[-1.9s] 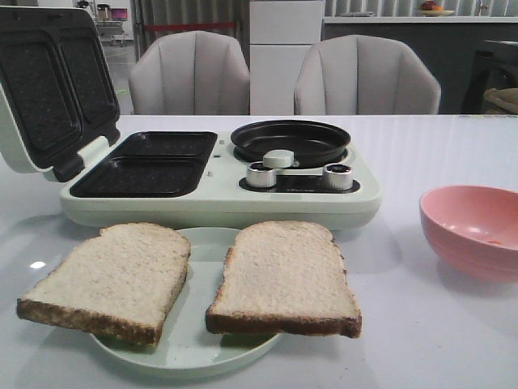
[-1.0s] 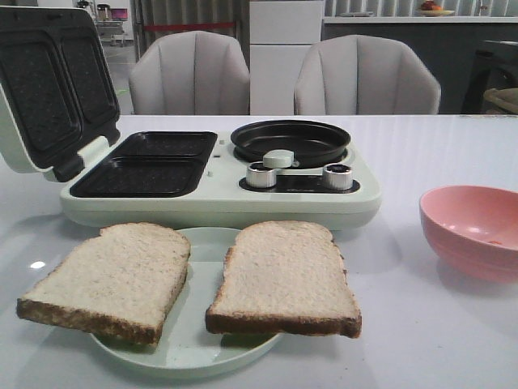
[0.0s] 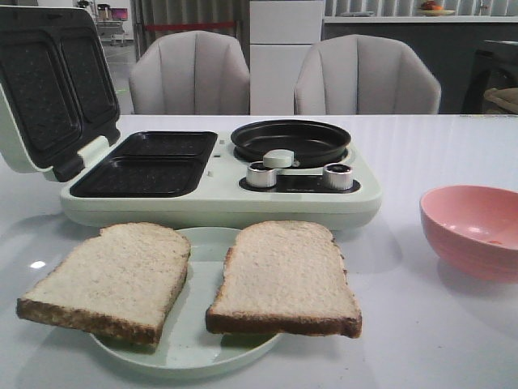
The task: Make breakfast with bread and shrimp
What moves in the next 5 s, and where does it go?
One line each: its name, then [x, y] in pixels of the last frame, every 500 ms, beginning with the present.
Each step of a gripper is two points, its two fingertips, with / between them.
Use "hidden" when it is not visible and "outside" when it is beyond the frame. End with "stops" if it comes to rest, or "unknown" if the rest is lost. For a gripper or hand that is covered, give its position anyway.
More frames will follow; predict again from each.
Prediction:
bread slice: [110, 281] [110, 281] [110, 281] [110, 281] [110, 281] [110, 281] [111, 279] [115, 274] [121, 184] [168, 55] [185, 81]
robot's left gripper: outside outside outside outside [11, 212]/outside [56, 248]/[43, 321] [67, 255]/[56, 310] [62, 267]/[57, 288] [47, 128]/[47, 151] outside/[97, 8] [143, 38]/[148, 50]

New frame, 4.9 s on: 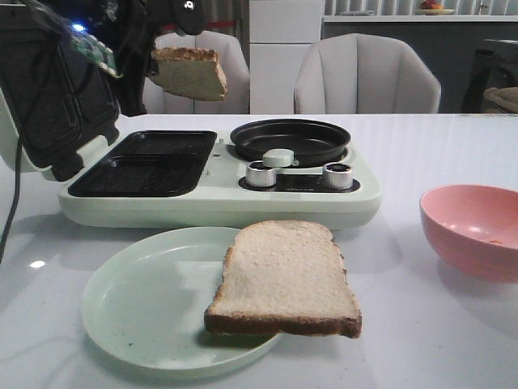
bread slice: [185, 74] [181, 119] [180, 130] [180, 134] stops
robot's left gripper: [138, 24]/[143, 37] [148, 97]/[151, 108] [145, 85]/[155, 118] [105, 11]/[121, 55] outside outside outside stops
robot's right gripper: outside outside outside outside outside outside outside outside [357, 233]/[409, 260] [313, 275]/[360, 297] [292, 274]/[349, 301]

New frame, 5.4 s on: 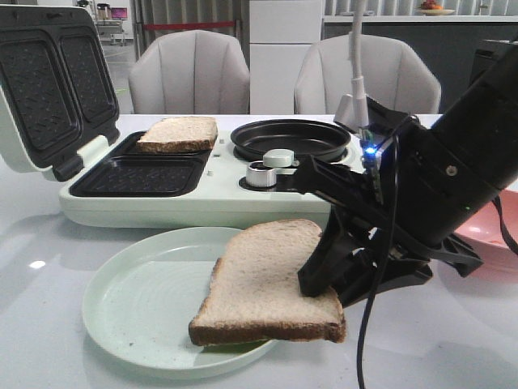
bread slice: [270, 284] [257, 244] [200, 94] [147, 121] [133, 164] stops
robot's right gripper: [305, 284]/[331, 297] [299, 245]/[321, 258] [239, 64]/[259, 83] [167, 115]/[183, 127] [150, 136]/[185, 159] [185, 63]/[230, 80] [344, 45]/[399, 49] outside outside outside outside

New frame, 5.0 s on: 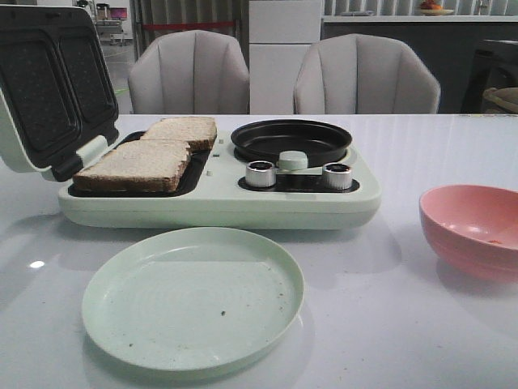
mint green sandwich maker lid: [52, 89] [52, 89] [52, 89] [79, 104] [112, 122] [146, 140] stops
robot's left gripper: outside outside outside outside/[2, 17] [49, 20]/[56, 13] outside outside stops

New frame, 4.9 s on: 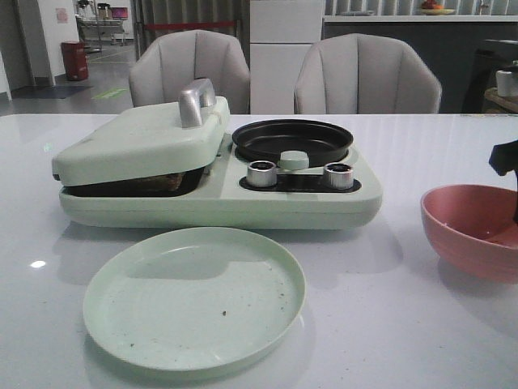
pink bowl: [481, 232] [474, 228] [445, 113] [373, 25] [325, 26] [317, 55] [316, 60] [313, 37] [312, 51] [305, 73] [325, 39]
shrimp: [494, 246] [483, 238] [433, 139] [361, 59] [320, 64] [312, 95] [307, 99] [303, 77] [301, 97] [290, 151] [293, 154]
shrimp: hidden hidden [461, 136] [383, 53] [333, 59] [323, 92] [321, 97] [317, 74] [316, 90] [304, 131] [312, 151]
robot's right gripper: outside outside [502, 93]/outside outside outside outside [323, 18]/[327, 1] outside outside [294, 36]/[296, 20] outside

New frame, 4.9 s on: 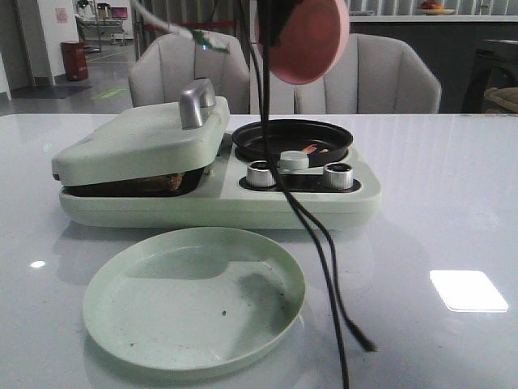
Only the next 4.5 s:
pink bowl: [303, 33] [437, 66] [477, 170] [483, 229] [485, 235] stops
robot's right gripper: outside outside outside outside [501, 102]/outside outside outside stops

